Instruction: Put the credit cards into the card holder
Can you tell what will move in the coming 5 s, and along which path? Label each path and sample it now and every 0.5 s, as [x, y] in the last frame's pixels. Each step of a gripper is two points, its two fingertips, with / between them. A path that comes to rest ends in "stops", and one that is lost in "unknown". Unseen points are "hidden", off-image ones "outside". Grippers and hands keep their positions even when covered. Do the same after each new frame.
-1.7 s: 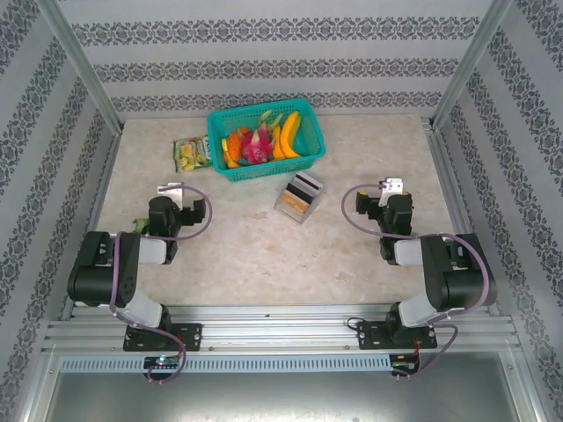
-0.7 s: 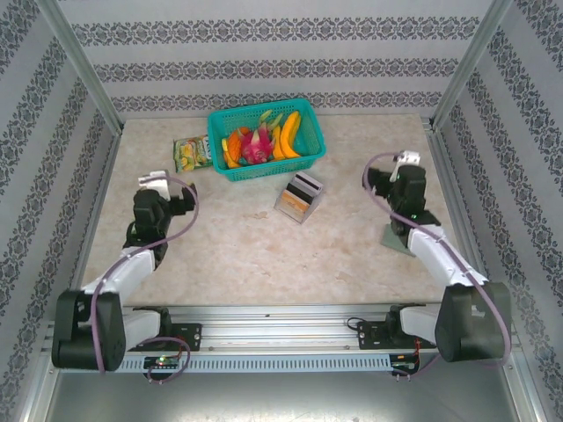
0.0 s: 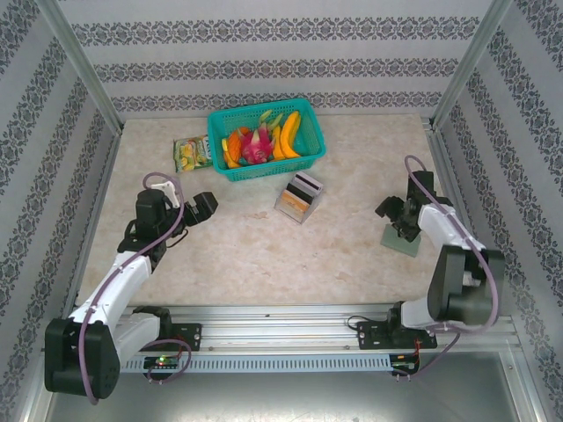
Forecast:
green card holder wallet: [401, 240] [380, 239] [358, 239] [337, 238] [323, 250] [310, 261] [300, 267] [294, 266] [289, 264] stops
robot's left gripper: [192, 207]/[215, 198] [191, 211]/[215, 202] [205, 211]/[229, 206] [230, 222]/[253, 219] [243, 231]/[266, 228] [257, 245]/[276, 240] [276, 266]/[293, 260] [283, 265]/[297, 260] [280, 255]/[287, 253] [283, 249]/[288, 247] [285, 248]/[287, 247]
robot's right gripper: [383, 214]/[401, 230] [351, 207]/[364, 226] [350, 188]/[366, 198] [332, 220]/[346, 227] [315, 247]/[327, 252] [301, 257]/[314, 261] [318, 248]/[329, 253] [307, 262]/[316, 265] [294, 260]/[303, 263] [297, 259]/[307, 261] [292, 252]/[301, 254]

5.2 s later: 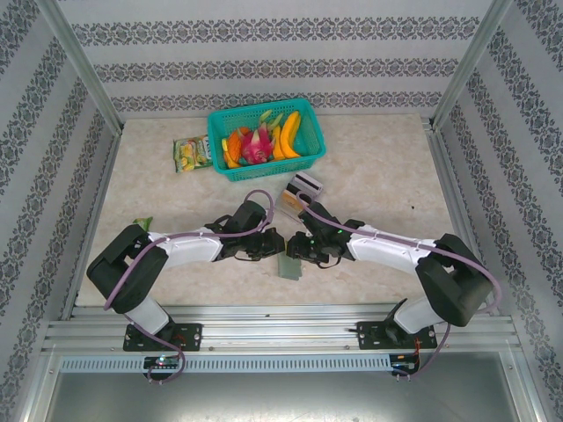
green card holder wallet: [289, 261] [290, 261] [292, 258] [293, 257] [294, 258] [291, 258] [288, 254] [284, 248] [288, 243] [295, 240] [303, 243]
robot's left gripper: [283, 249]/[286, 248] [284, 248]/[286, 247] [285, 248]/[287, 246] [286, 247]/[288, 246] [286, 248]/[288, 247] [284, 248]/[288, 246] [259, 239]/[275, 232] [255, 241]/[269, 235] [265, 242]/[273, 238] [291, 232]/[298, 230] [306, 250]/[311, 248]
robot's right gripper: [290, 253]/[299, 256] [291, 258]/[300, 261] [292, 257]/[302, 259] [305, 250]/[314, 252] [309, 252]/[316, 254] [309, 255]/[309, 255] [299, 234]/[299, 234] [285, 226]/[285, 226] [320, 232]/[320, 232] [325, 242]/[326, 243] [329, 239]/[335, 244]

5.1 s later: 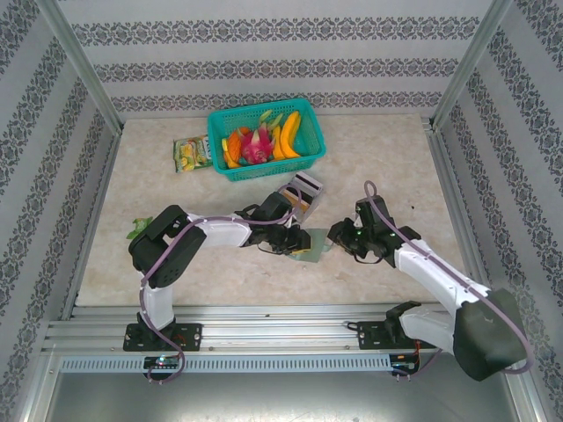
green card holder wallet: [305, 244] [304, 243] [303, 242] [301, 242] [301, 242] [300, 242] [300, 244] [301, 245] [299, 244] [296, 241] [294, 240]
robot's left gripper: [306, 250]/[311, 248] [307, 249]/[311, 247] [303, 250]/[308, 248] [303, 250]/[308, 248] [293, 251]/[299, 249] [277, 237]/[287, 233] [283, 241]/[289, 238] [283, 245]/[288, 243] [272, 257]/[276, 254] [271, 238]/[277, 236] [270, 222]/[280, 217]
robot's right gripper: [330, 236]/[336, 241] [316, 236]/[318, 237] [326, 228]/[330, 231] [310, 231]/[310, 231] [309, 240]/[310, 241] [303, 241]/[305, 242] [304, 243]/[306, 244] [315, 246]/[317, 246] [308, 240]/[310, 241] [309, 222]/[315, 223] [312, 190]/[321, 190]

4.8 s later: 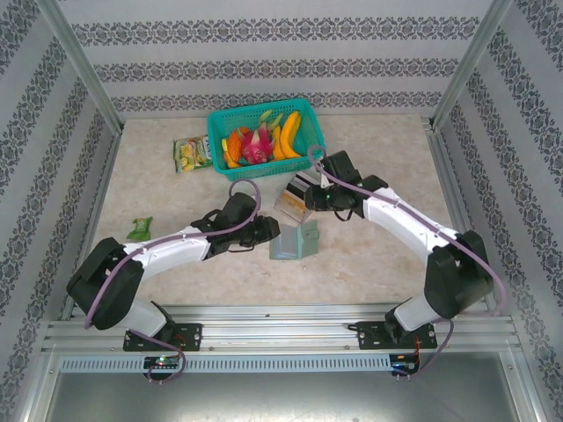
green card holder wallet: [295, 240] [293, 240] [290, 240] [288, 240] [286, 241] stops
robot's left gripper: [270, 233]/[278, 230] [275, 211]/[285, 205] [278, 213]/[289, 205] [280, 213]/[292, 203] [282, 210]/[293, 201] [282, 208]/[290, 202] stops
robot's right gripper: [310, 201]/[319, 201] [312, 185]/[323, 183] [300, 188]/[311, 184] [301, 187]/[311, 182] [306, 183]/[316, 179] [301, 187]/[312, 181] [300, 192]/[310, 186] [302, 190]/[311, 183] [300, 192]/[310, 185] [302, 189]/[309, 183] [303, 187]/[305, 185]

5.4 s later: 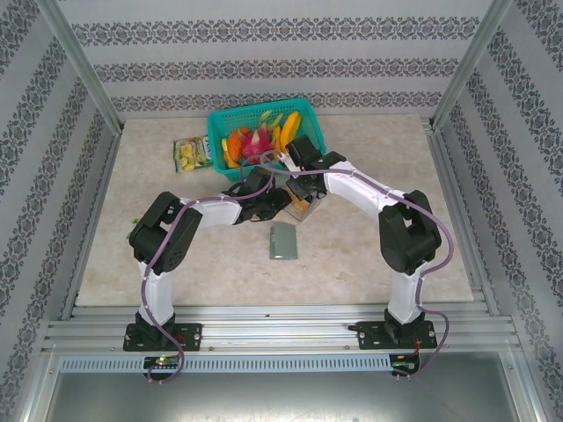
green card holder wallet: [283, 241] [283, 241] [283, 241] [284, 241] [285, 240] [289, 240] [295, 241] stops
black credit card: [298, 190] [304, 183] [311, 187] [316, 202] [324, 213] [327, 223] [321, 229] [315, 233] [311, 234] [311, 234] [321, 227]
robot's left gripper: [281, 208]/[288, 202] [280, 208]/[288, 202] [274, 208]/[285, 200] [260, 237]/[274, 228] [281, 233]/[291, 226] [306, 234]/[314, 229] [305, 238]/[312, 234] [298, 239]/[306, 235] [280, 241]/[293, 236] [279, 242]/[293, 237] [299, 233]/[309, 229]
robot's right gripper: [302, 185]/[303, 184] [308, 177]/[308, 177] [323, 181]/[323, 181] [311, 204]/[311, 204] [320, 220]/[320, 220] [335, 220]/[335, 220] [326, 227]/[326, 227] [320, 232]/[320, 232] [314, 232]/[314, 232] [315, 233]/[315, 233] [324, 226]/[324, 226]

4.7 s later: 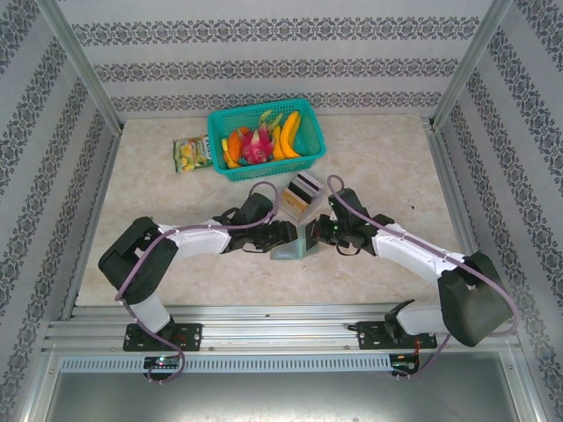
black credit card: [311, 235] [328, 222] [323, 226] [318, 228] [315, 226] [314, 231] [309, 229] [309, 228] [310, 227] [309, 225] [301, 222]
robot's left gripper: [284, 242]/[296, 237] [305, 237]/[313, 233] [305, 241]/[311, 238] [302, 238]/[309, 234] [300, 237]/[307, 231] [302, 233]/[308, 226] [306, 231]/[310, 226] [306, 228]/[307, 227] [306, 226]/[306, 225] [306, 226]/[306, 225] [300, 221]/[301, 220]
robot's right gripper: [316, 233]/[316, 233] [333, 222]/[333, 222] [327, 225]/[327, 225] [320, 227]/[320, 227] [319, 225]/[319, 225] [320, 230]/[320, 230] [314, 227]/[314, 227] [316, 228]/[317, 229] [322, 229]/[323, 229] [306, 242]/[306, 242] [309, 241]/[309, 241]

